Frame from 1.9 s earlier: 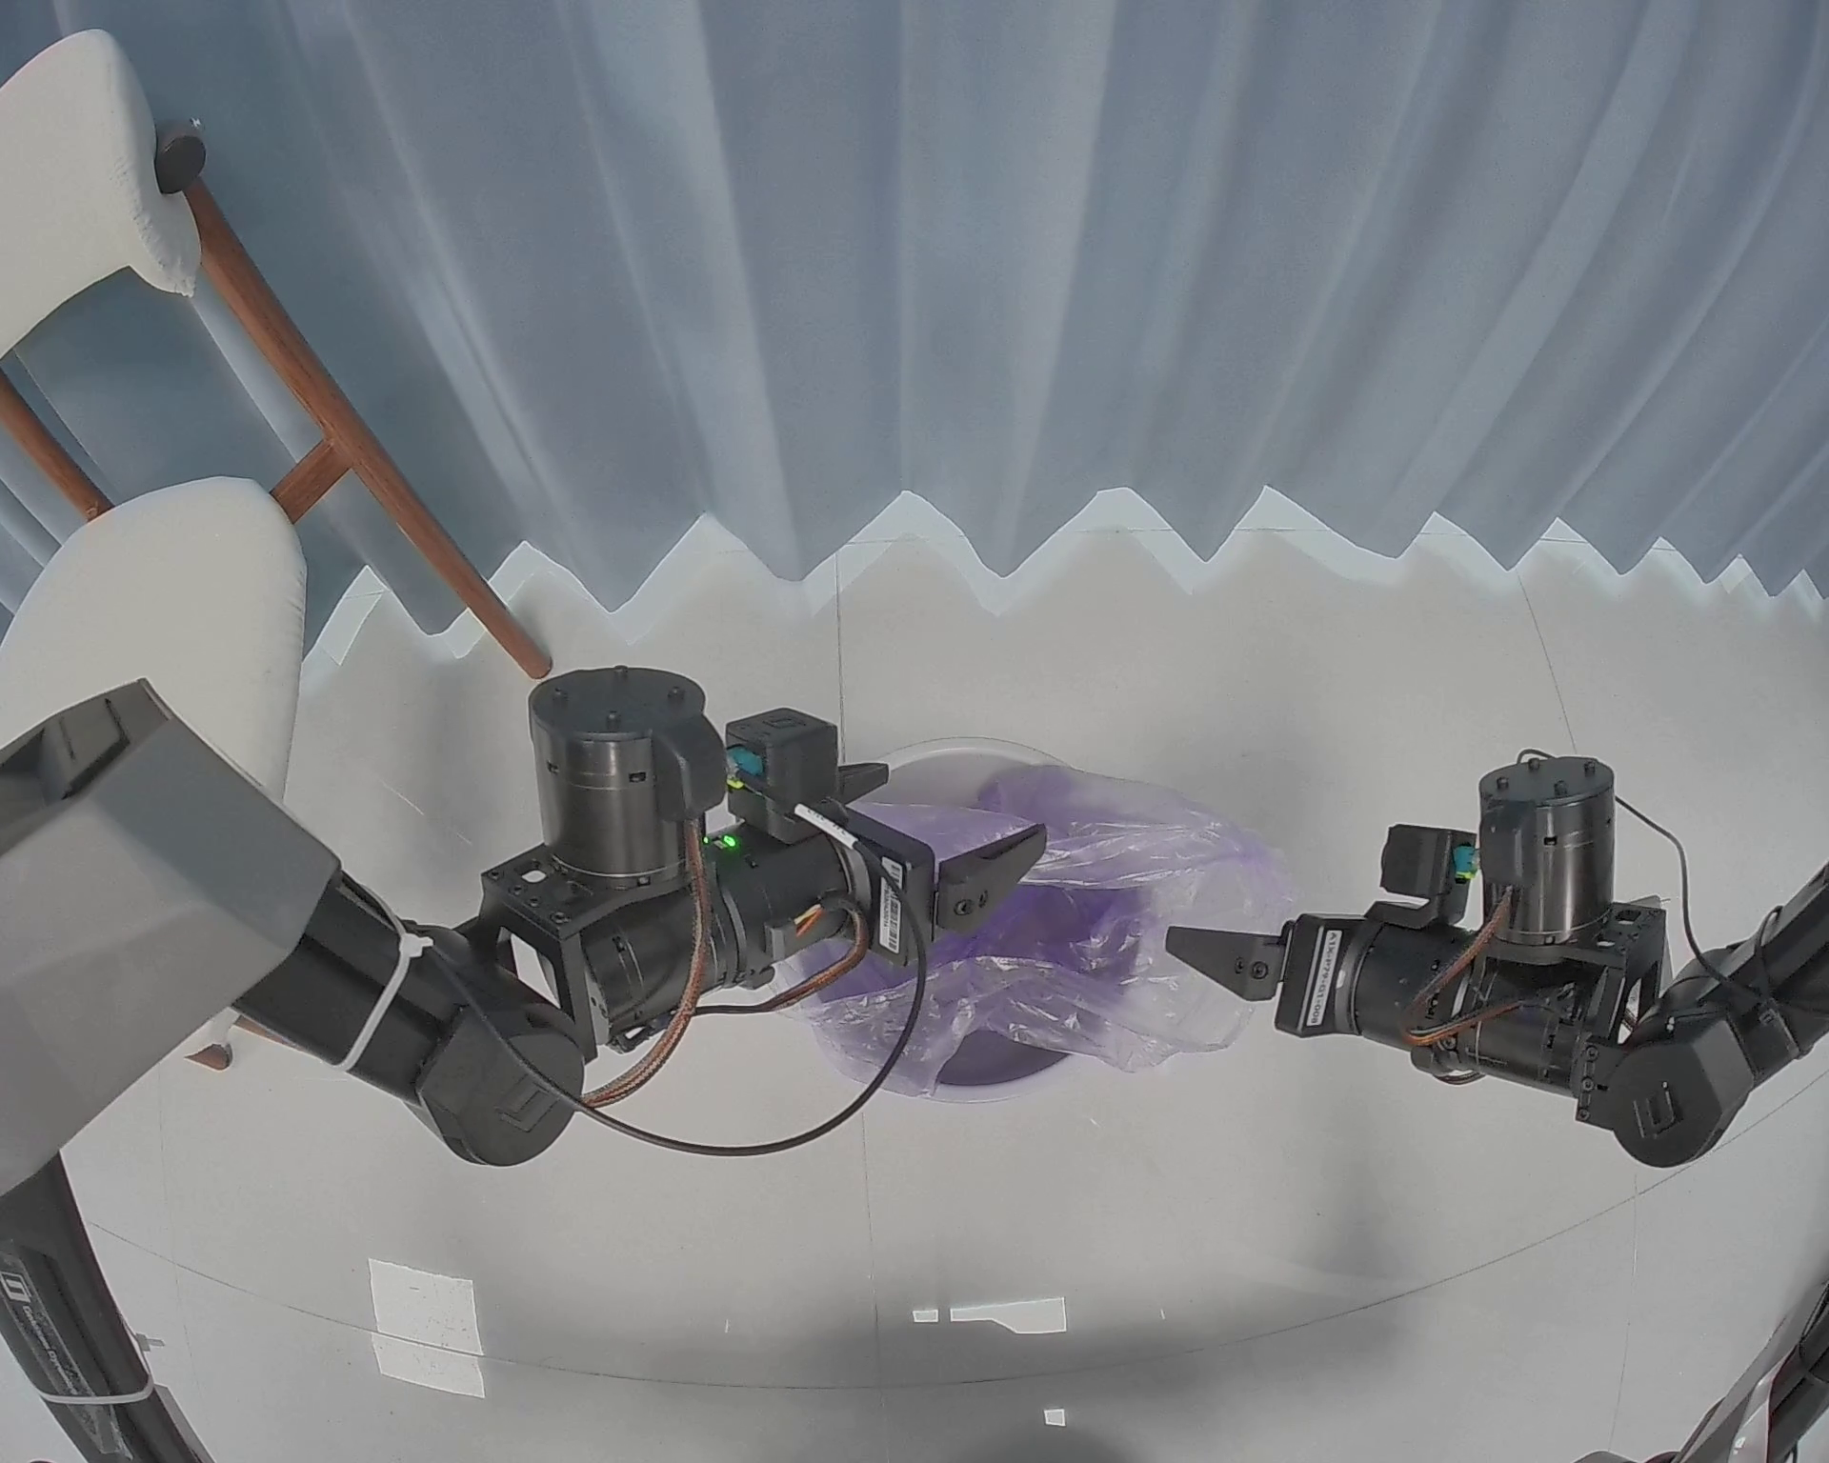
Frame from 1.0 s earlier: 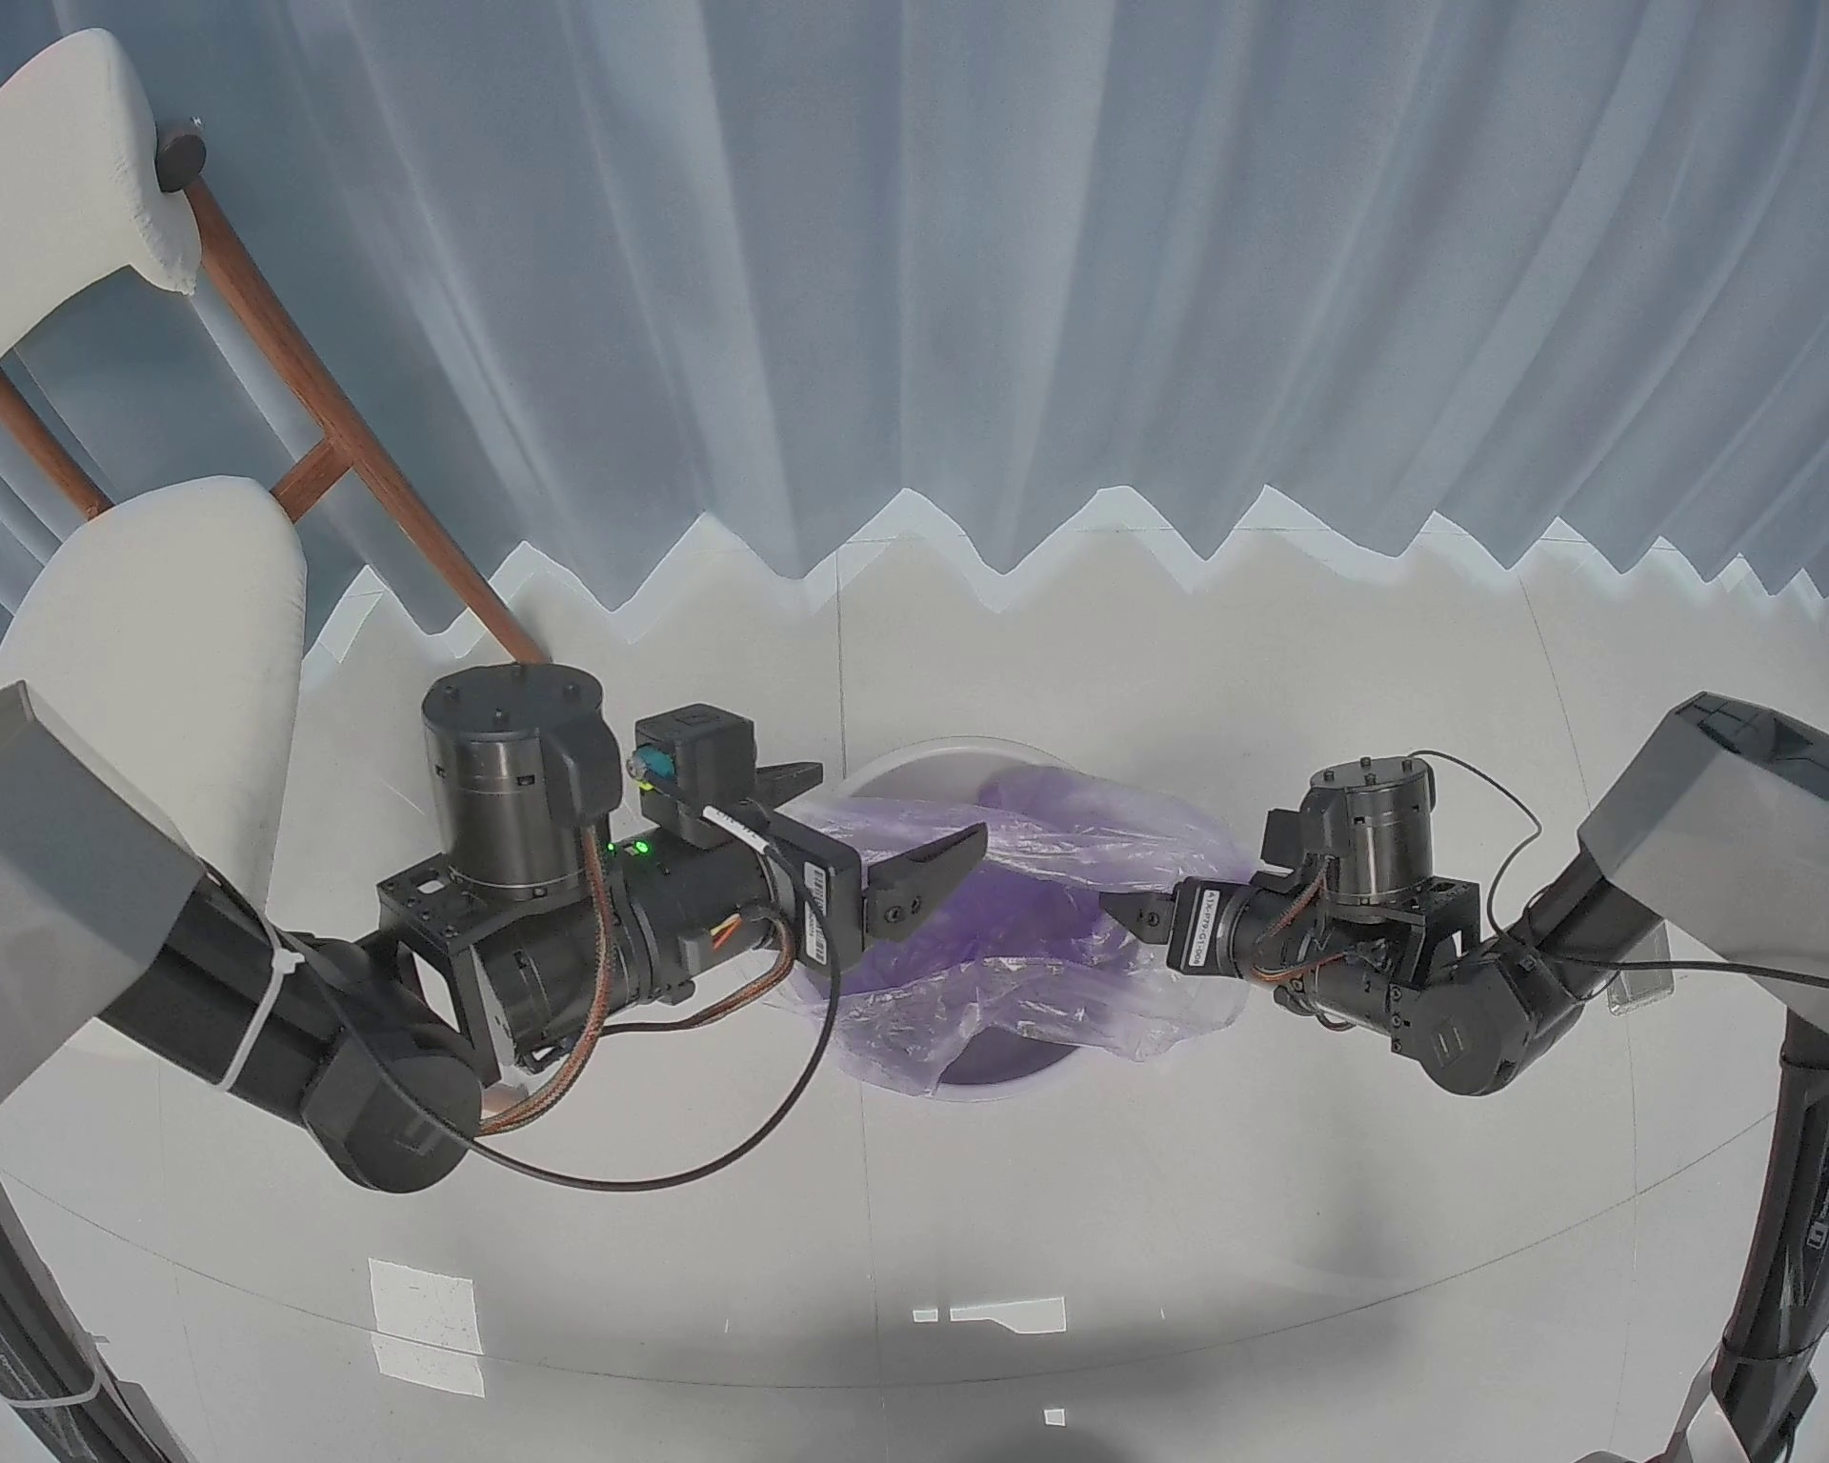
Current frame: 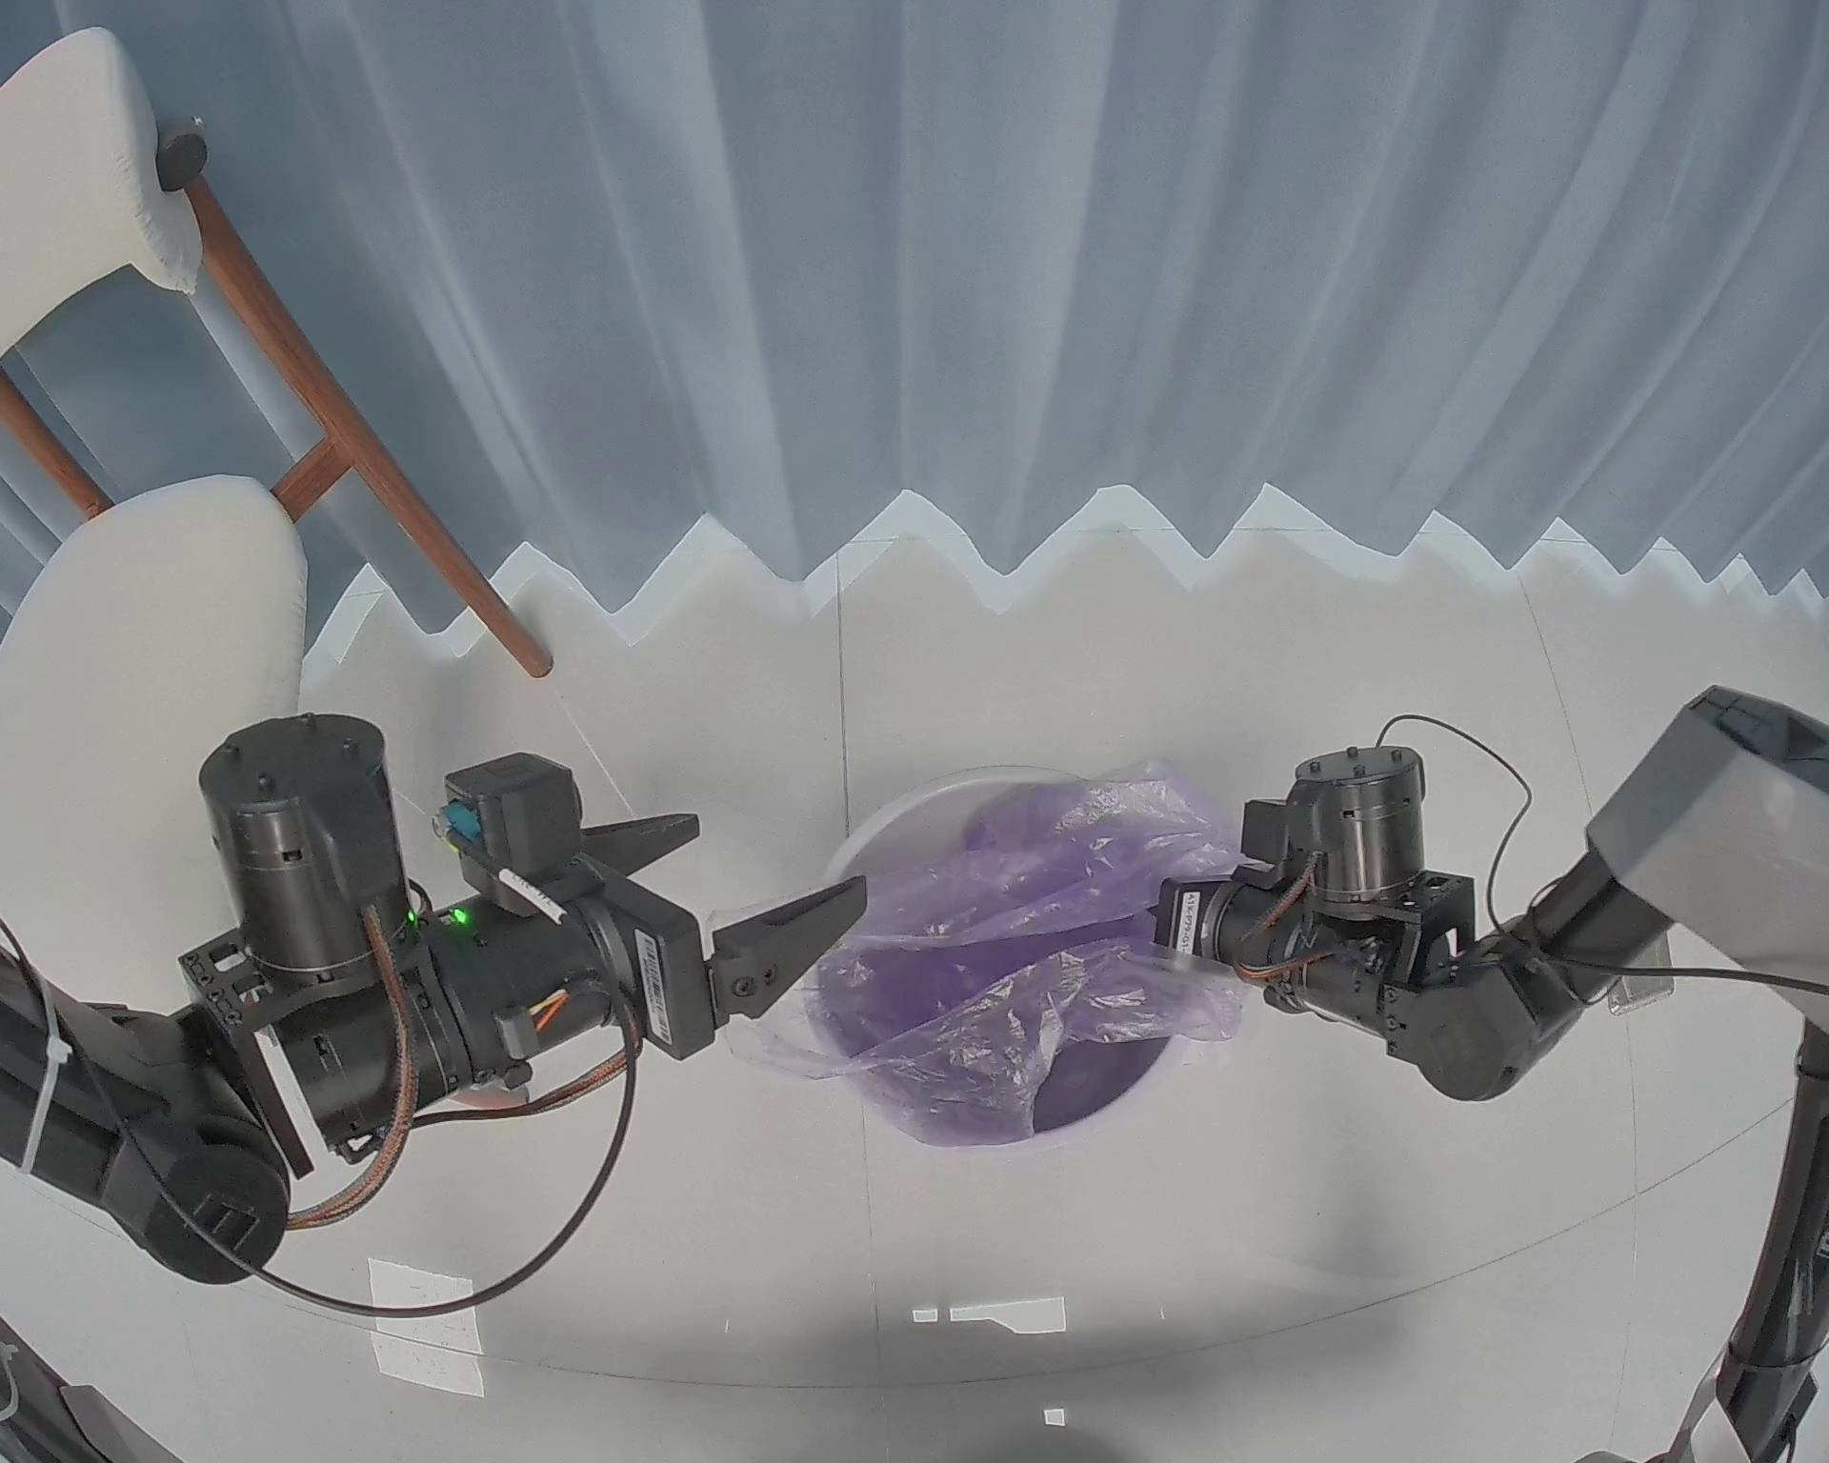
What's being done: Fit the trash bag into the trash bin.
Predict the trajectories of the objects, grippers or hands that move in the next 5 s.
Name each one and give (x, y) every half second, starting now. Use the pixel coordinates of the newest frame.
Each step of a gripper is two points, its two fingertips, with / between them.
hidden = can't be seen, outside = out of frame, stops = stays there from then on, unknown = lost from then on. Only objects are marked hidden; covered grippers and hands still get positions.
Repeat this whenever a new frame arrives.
purple trash bag: (1000, 960) (986, 1134) (1003, 1160) (1016, 1174) (1010, 1153) (1013, 1182) (1015, 1209) (1036, 1204) (1072, 1186) (1111, 1146) (1120, 1163)
round white trash bin: (992, 960) (1003, 1146) (1009, 1170) (1011, 1181) (997, 1153) (1001, 1211) (988, 1271) (1007, 1265) (1052, 1232) (1099, 1197) (1093, 1239)
robot's left gripper: (695, 825)/(854, 890) (686, 752)/(851, 823) (766, 917)/(922, 1113) (837, 1058)/(967, 1274) (855, 1026)/(983, 1208) (977, 969)/(986, 978) (954, 931)/(964, 938) (907, 940)/(917, 947) (873, 954)/(882, 959) (868, 980)/(877, 983) (880, 898)/(888, 896)
robot's right gripper: (1149, 895)/(1166, 894) (1167, 1013)/(1185, 1004) (1164, 1060)/(1182, 1049) (1157, 1045)/(1175, 1035) (1149, 1016)/(1168, 1007) (1149, 1085)/(1167, 1074) (1121, 1146)/(1139, 1131) (1163, 1137)/(1180, 1120) (1227, 1039)/(1243, 1024) (1258, 972)/(1273, 959) (1246, 1065)/(1257, 1048)

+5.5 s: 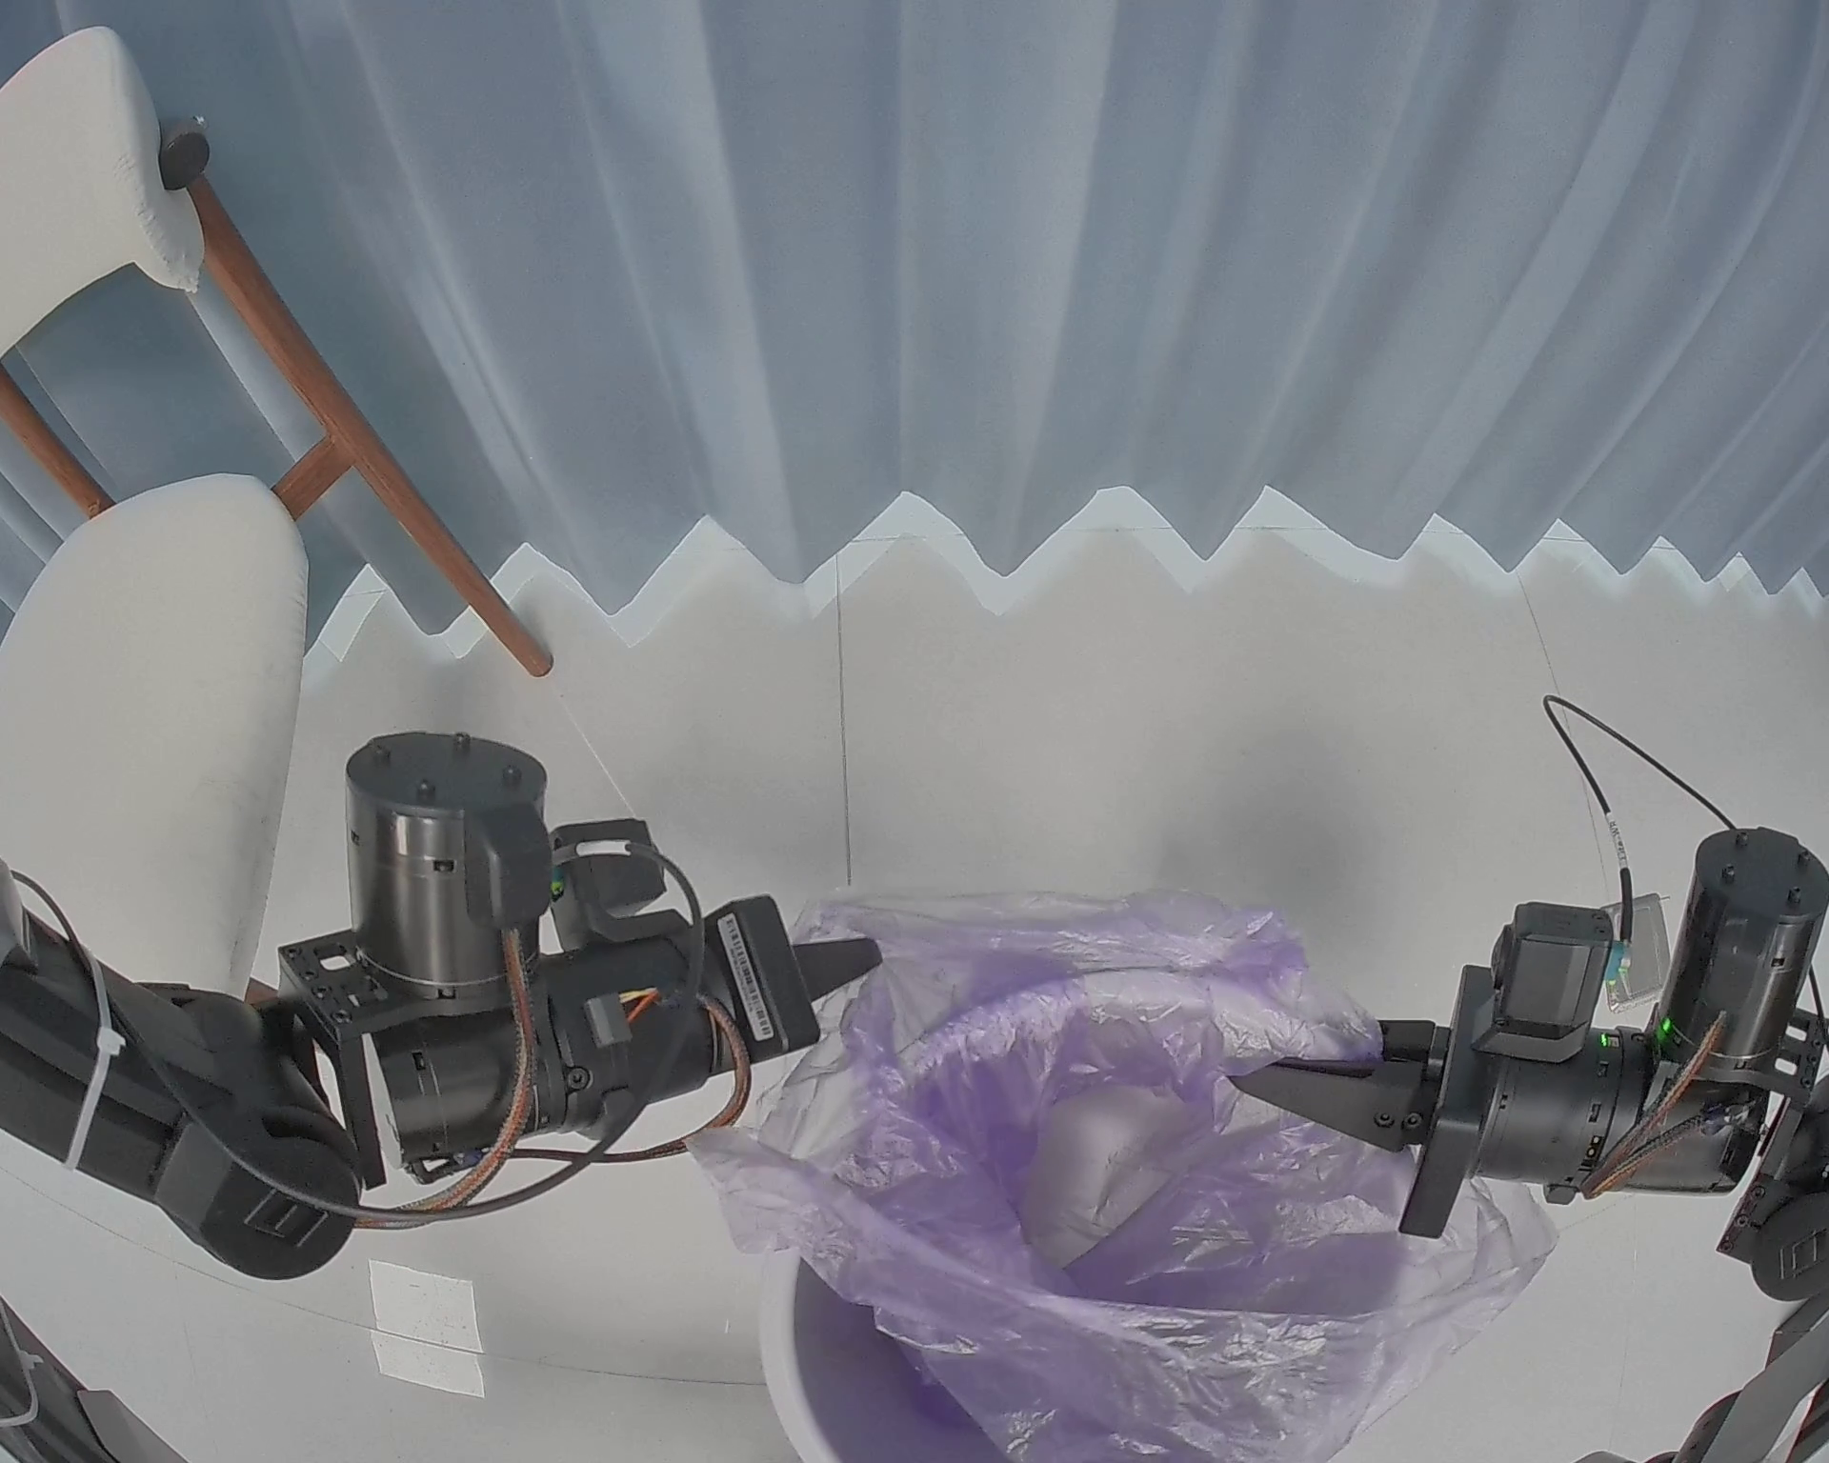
purple trash bag: (1129, 1180) (1125, 1114) (1123, 1069) (1111, 979) (1078, 847) (1044, 826) (1034, 847) (1049, 829) (1052, 812) stops
round white trash bin: (1086, 1280) (1137, 1160) (1146, 1102) (1139, 1020) (1129, 901) (1086, 880) (1056, 865) (1063, 794) (1080, 757) stops
robot's left gripper: (865, 958)/(873, 955) (782, 971)/(789, 968) (764, 972)/(772, 969) (653, 984)/(776, 922) (498, 970)/(592, 867) (691, 988)/(832, 862) (891, 1012)/(971, 960) (987, 1163)/(999, 1160) (852, 1185)/(863, 1184) (789, 1068)/(798, 1065) (675, 1109)/(817, 1025)
robot's right gripper: (1240, 1070)/(1251, 1051) (1295, 960)/(1306, 946) (1297, 924)/(1309, 913) (1291, 872)/(1305, 864) (1289, 756)/(1308, 752) (1243, 761)/(1262, 756) (1204, 774)/(1224, 767) (1231, 696)/(1250, 696) (1255, 697)/(1271, 705) (1278, 686)/(1293, 695) (1273, 702)/(1288, 711)

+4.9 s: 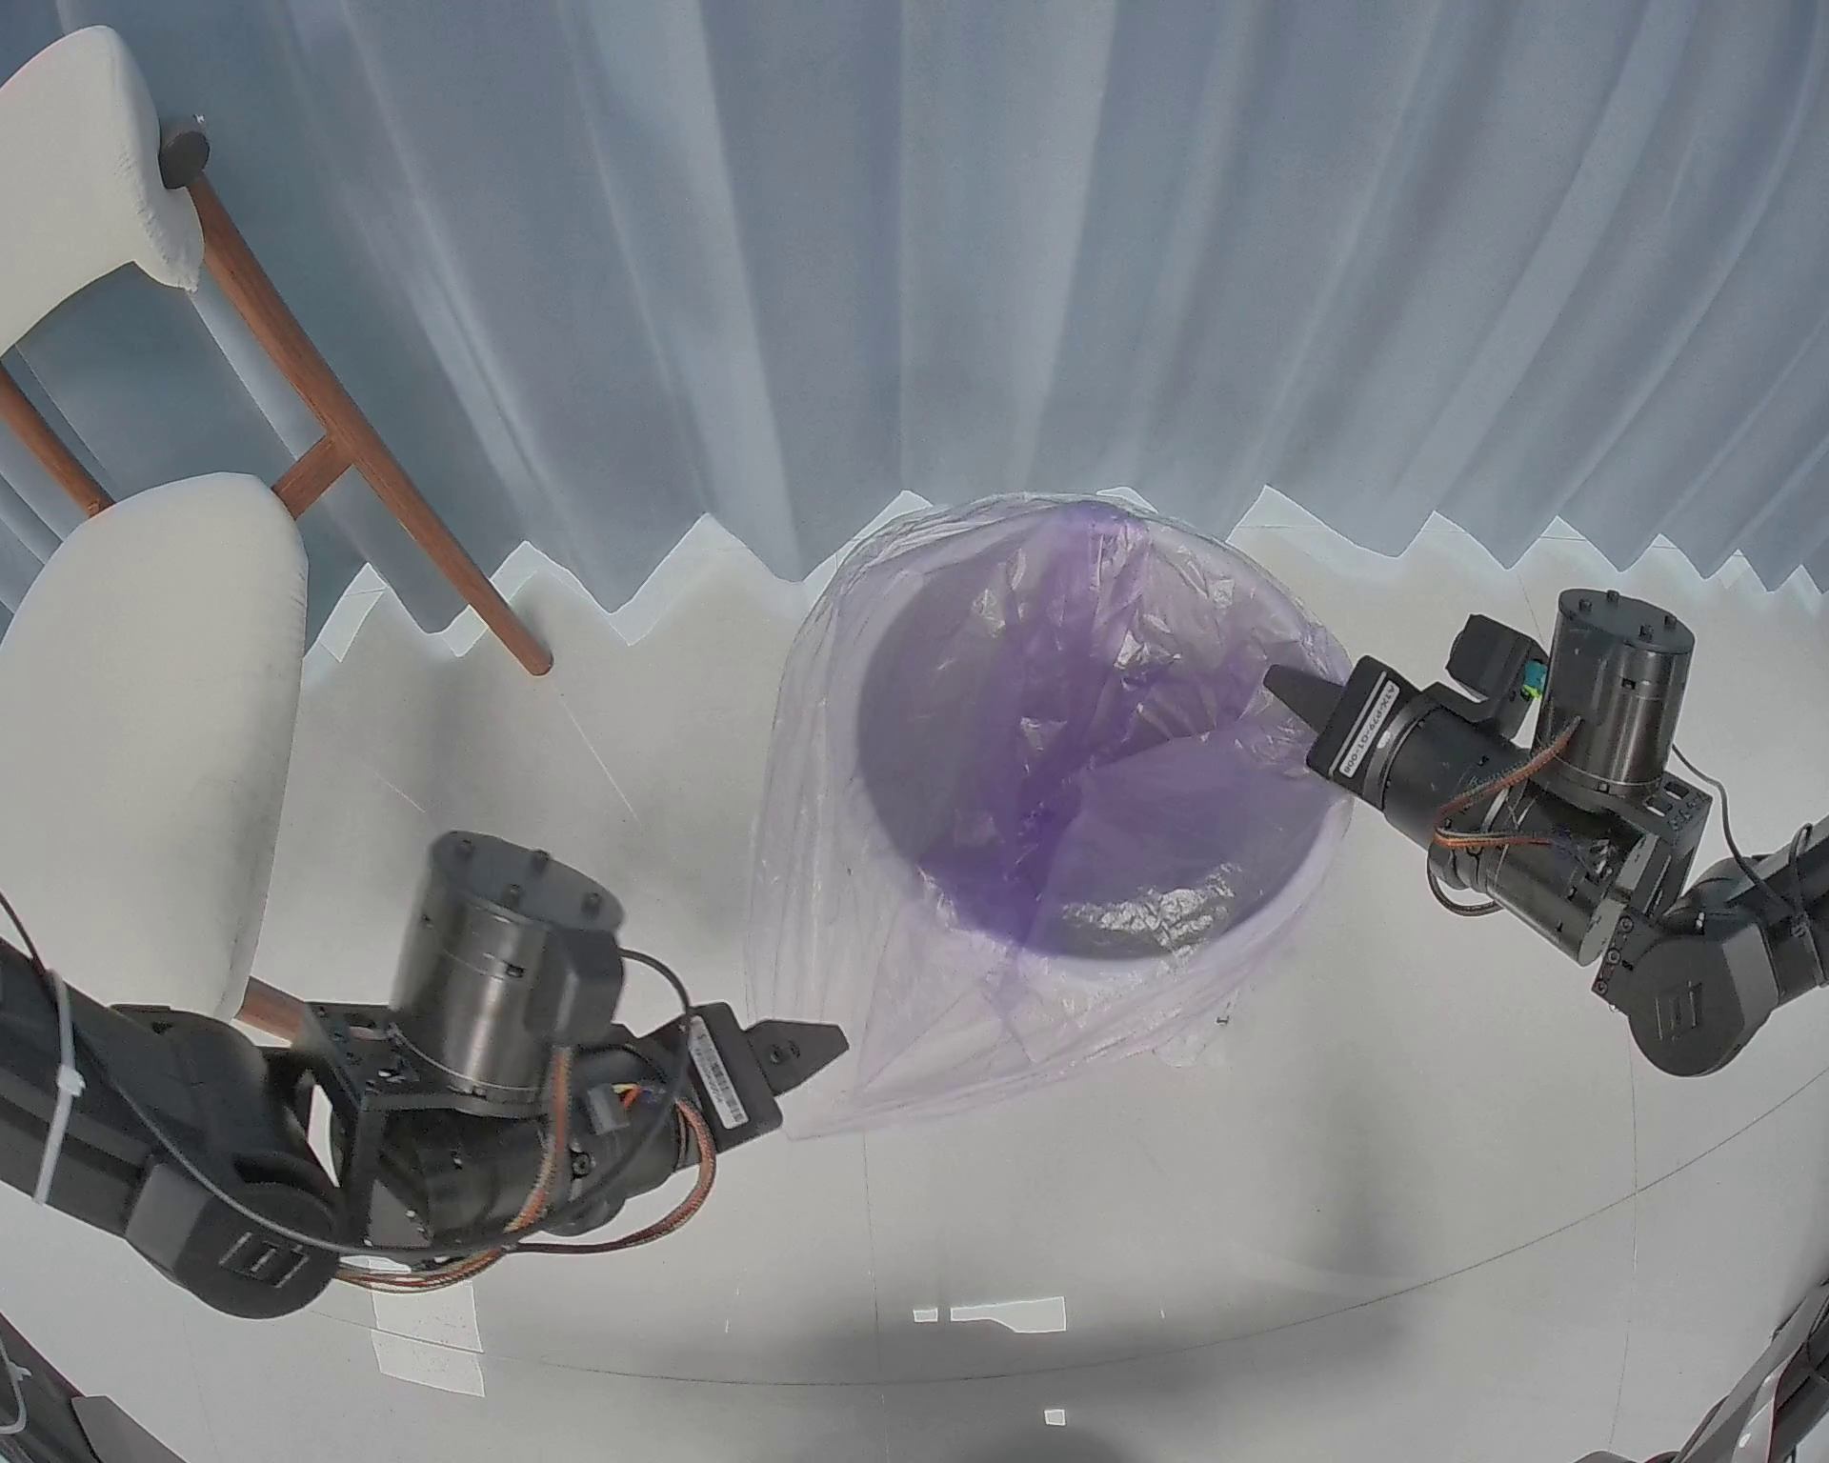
purple trash bag: (1043, 800) (1037, 854) (1032, 909) (1011, 937) (1003, 959) (994, 959) (1024, 881) (997, 906) (950, 915) (936, 917) (936, 921)
round white trash bin: (1086, 740) (1086, 787) (1086, 834) (1052, 870) (1036, 917) (1033, 924) (1076, 842) (1040, 875) (976, 896) (956, 900) (952, 905)
robot's left gripper: (705, 1112)/(837, 1045) (585, 1105)/(659, 994) (620, 1082)/(674, 956) (725, 953)/(728, 946) (659, 944)/(661, 938) (687, 990)/(698, 968) (594, 1070)/(635, 963) (456, 963)/(431, 843) (336, 905)/(250, 770) (315, 896)/(226, 759) (317, 907)/(235, 770)
robot's right gripper: (1276, 684)/(1291, 693) (1270, 745)/(1284, 753) (1265, 748)/(1279, 756) (1237, 788)/(1251, 794) (1234, 802)/(1249, 807) (1223, 803)/(1237, 808) (1261, 732)/(1275, 738) (1196, 781)/(1210, 783) (1122, 813)/(1136, 814) (1064, 813)/(1084, 817) (1004, 840)/(1108, 848)

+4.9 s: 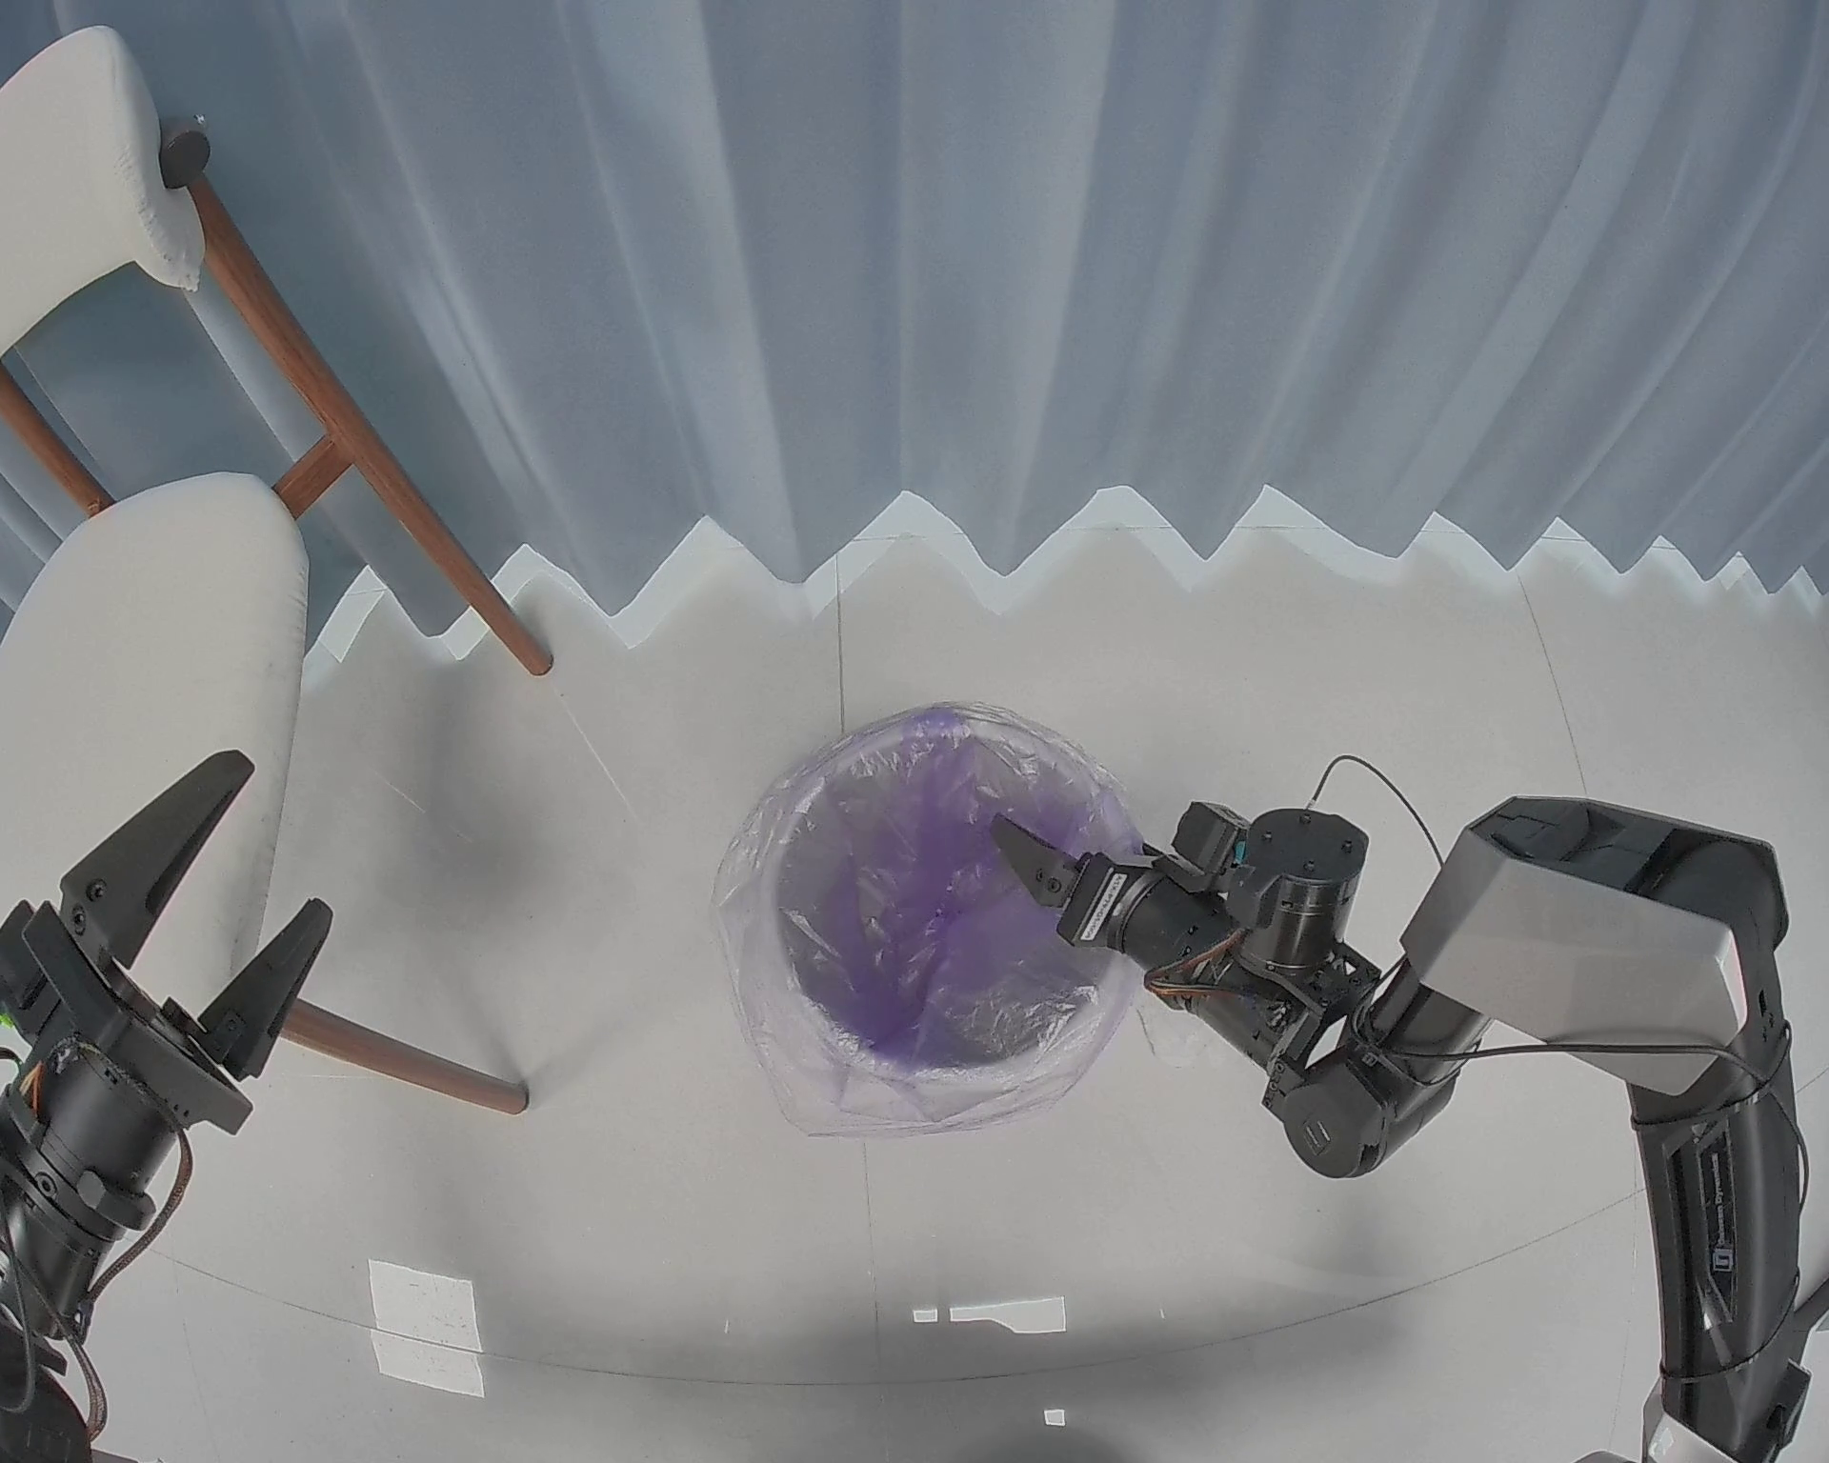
robot's left gripper: (317, 907)/(236, 770) (319, 913)/(240, 776) (319, 915)/(242, 779) (325, 935)/(257, 797) (326, 937)/(262, 798) (326, 937)/(264, 799) (325, 945)/(266, 806) (300, 934)/(235, 796) (283, 924)/(210, 788) (310, 963)/(257, 833) (320, 973)/(274, 842)
robot's right gripper: (1001, 829)/(1105, 841) (1067, 871)/(1170, 875) (1150, 899)/(1248, 913) (1176, 1050)/(1277, 1067) (1142, 1005)/(1241, 1026) (1123, 996)/(1222, 1016) (1102, 1021)/(1207, 1024) (1098, 1038)/(1208, 1038) (1195, 1039)/(1304, 1041) (1288, 950)/(1388, 955) (1228, 934)/(1325, 934)

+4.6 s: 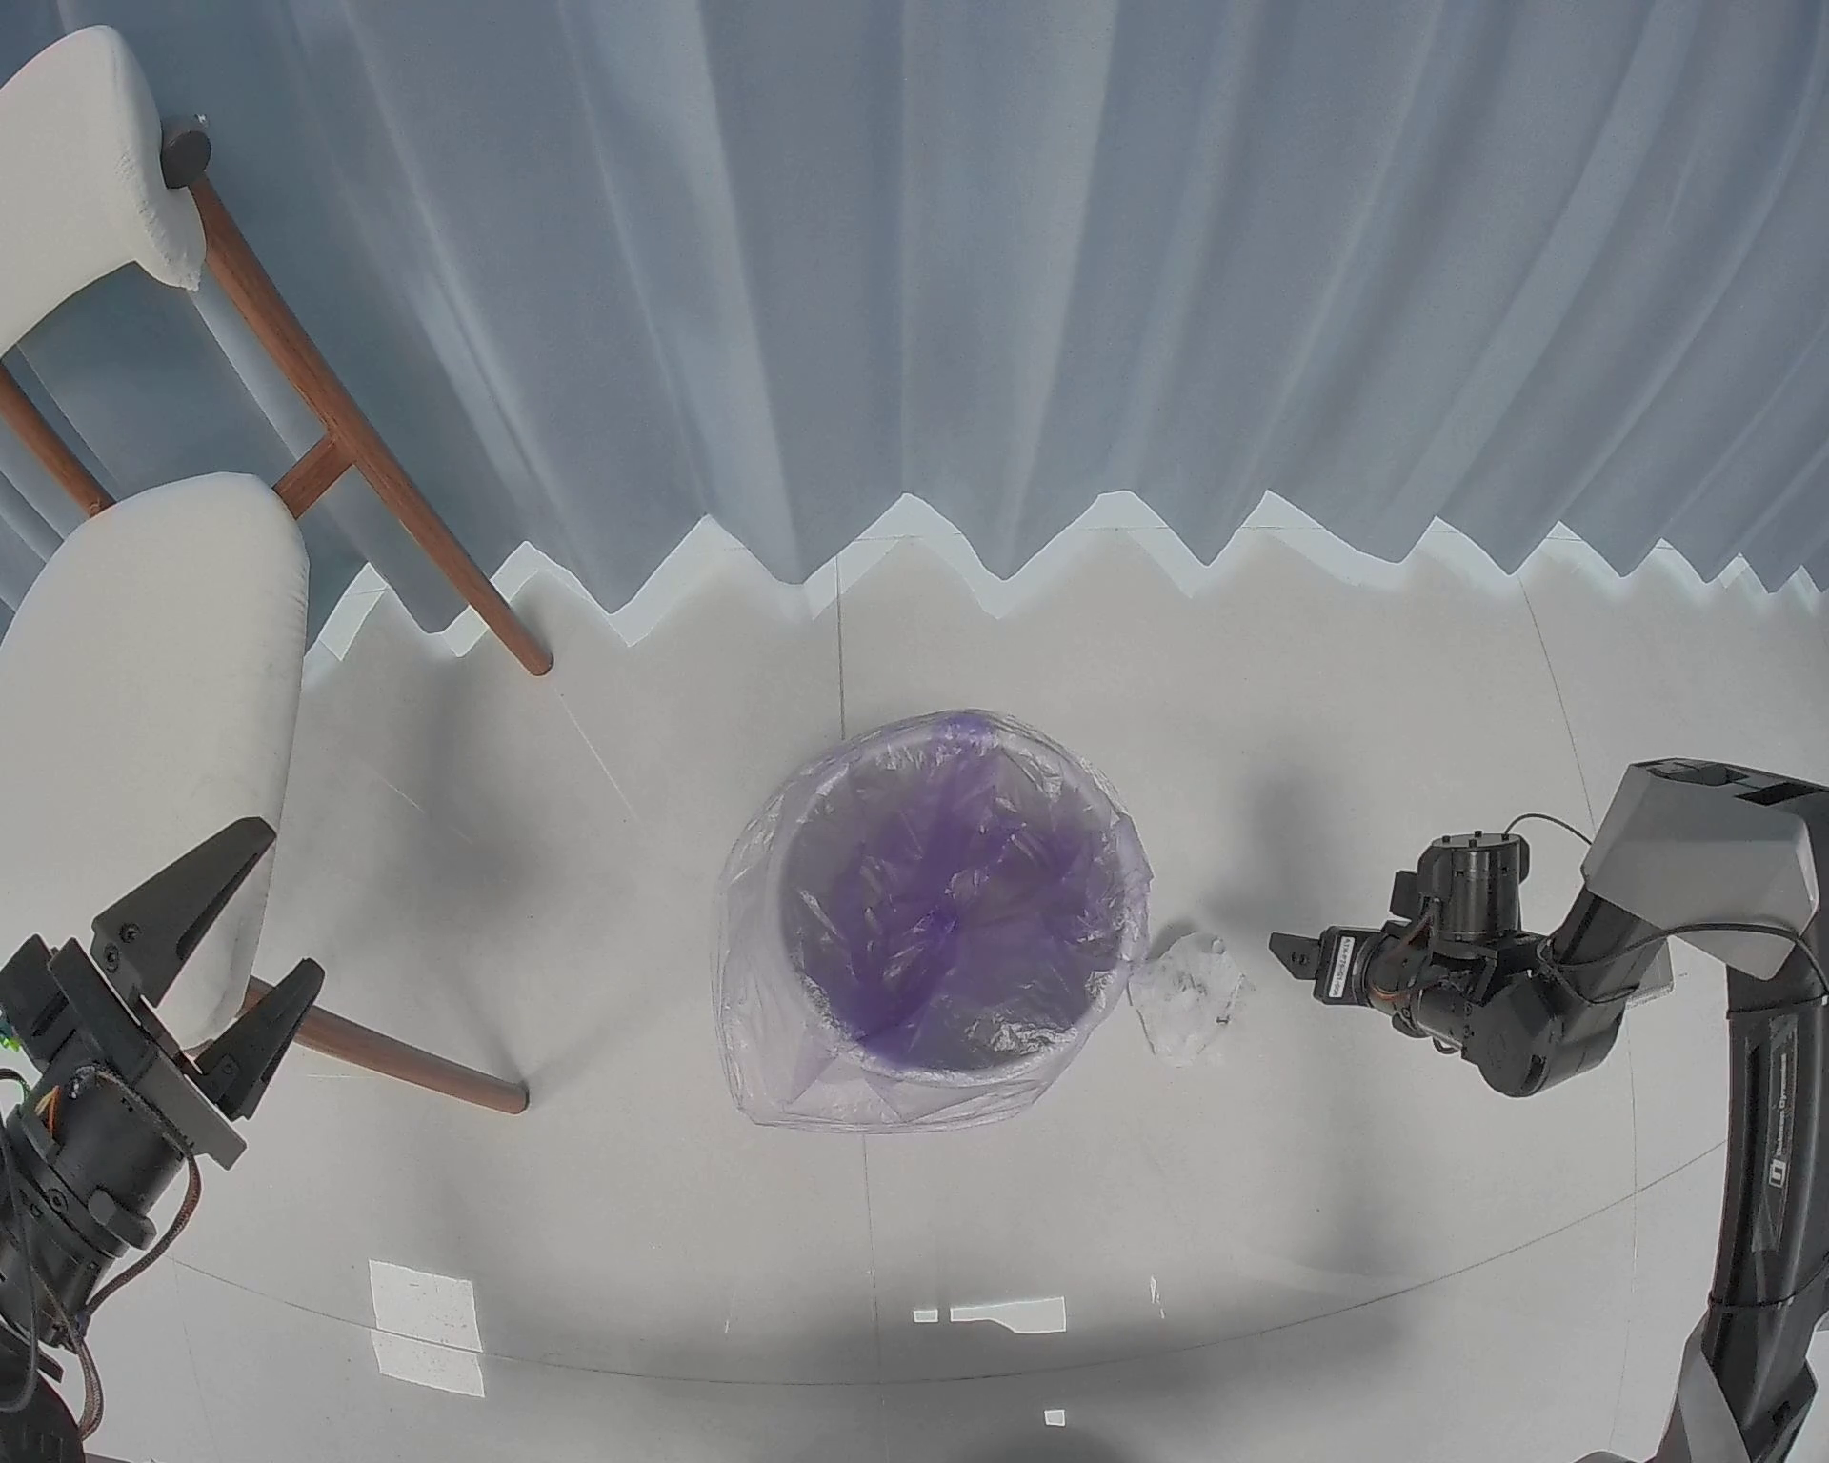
crumpled white wad: (1186, 997) (1186, 997) (1186, 997) (1226, 935) (1224, 795) (1051, 767) (976, 833) (983, 867) (977, 897) stops
robot's left gripper: (311, 965)/(259, 835) (324, 976)/(280, 844) (344, 983)/(308, 851) (346, 991)/(318, 864) (346, 989)/(325, 870) (342, 981)/(330, 867) (332, 983)/(322, 868) (269, 916)/(258, 809) (142, 867)/(197, 819) (121, 1044)/(211, 1063) (90, 1158)/(212, 1206)
robot's right gripper: (1280, 944)/(1378, 949) (1209, 945)/(1304, 938) (1196, 976)/(1258, 967) (1249, 939)/(1257, 938) (1357, 706)/(1366, 708) (1075, 713)/(1086, 710) (1033, 817)/(1043, 814) (995, 843)/(1084, 813) (1093, 756)/(1214, 723) (1510, 779)/(1602, 749) (1725, 1072)/(1809, 1008)

